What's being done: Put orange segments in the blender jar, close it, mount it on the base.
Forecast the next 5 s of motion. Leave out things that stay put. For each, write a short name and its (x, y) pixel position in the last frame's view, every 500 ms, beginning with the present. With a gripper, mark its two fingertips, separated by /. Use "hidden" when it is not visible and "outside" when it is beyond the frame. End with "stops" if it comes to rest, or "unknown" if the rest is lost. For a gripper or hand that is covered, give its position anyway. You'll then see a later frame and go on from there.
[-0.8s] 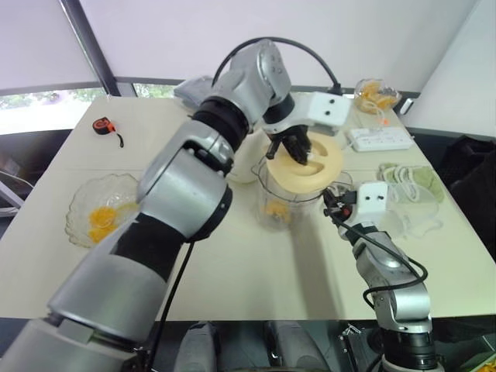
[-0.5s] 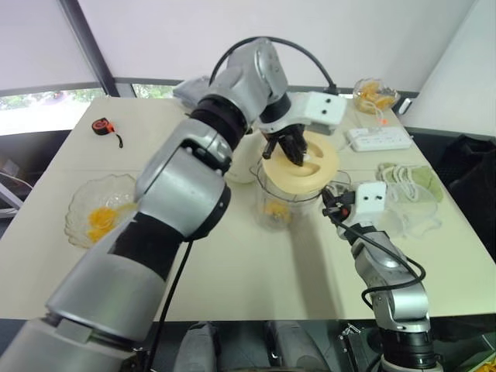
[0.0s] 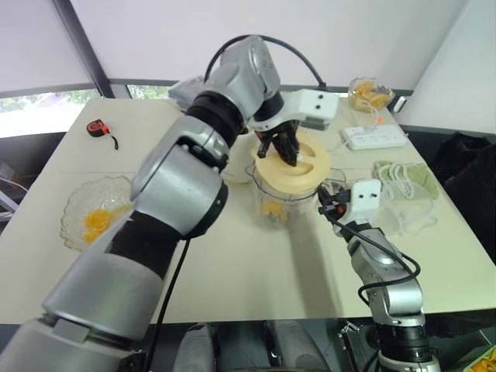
yellow blender lid: (292, 163) (287, 169) (285, 173) (291, 175) (296, 175) (291, 175) (285, 174) (281, 173) (281, 172) (283, 170) (302, 115)
clear blender jar: (284, 187) (282, 186) (281, 187) (286, 189) (290, 190) (286, 189) (281, 188) (277, 187) (278, 187) (280, 186) (296, 141)
left gripper: (294, 165)/(298, 153) (288, 171)/(293, 159) (286, 175)/(291, 164) (293, 176)/(297, 165) (299, 177)/(301, 167) (296, 176)/(299, 167) (304, 139)/(308, 133) (294, 91)/(299, 84) (217, 130)/(195, 126) (193, 165)/(156, 162) (224, 181)/(191, 174)
right gripper: (320, 188)/(329, 184) (319, 186)/(327, 183) (319, 186)/(327, 183) (323, 188)/(332, 185) (328, 190)/(336, 186) (324, 188)/(332, 185) (318, 186)/(327, 183) (315, 184)/(323, 181) (315, 184)/(324, 181) (317, 181)/(326, 178) (339, 133)/(348, 130)

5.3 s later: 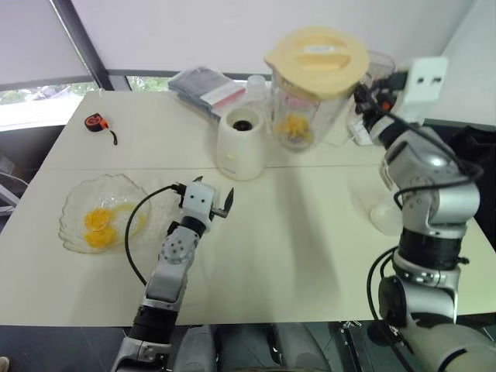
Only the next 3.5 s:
yellow blender lid: (319, 62) (288, 13) (252, 21) (239, 21) (242, 30) (249, 39) stops
clear blender jar: (309, 97) (279, 61) (251, 67) (240, 67) (243, 74) (249, 81) stops
right gripper: (358, 87)/(367, 84) (326, 43)/(335, 40) (293, 48)/(301, 45) (281, 47)/(289, 44) (283, 54)/(292, 51) (288, 64)/(298, 61) (287, 72)/(303, 69) (283, 80)/(309, 77)

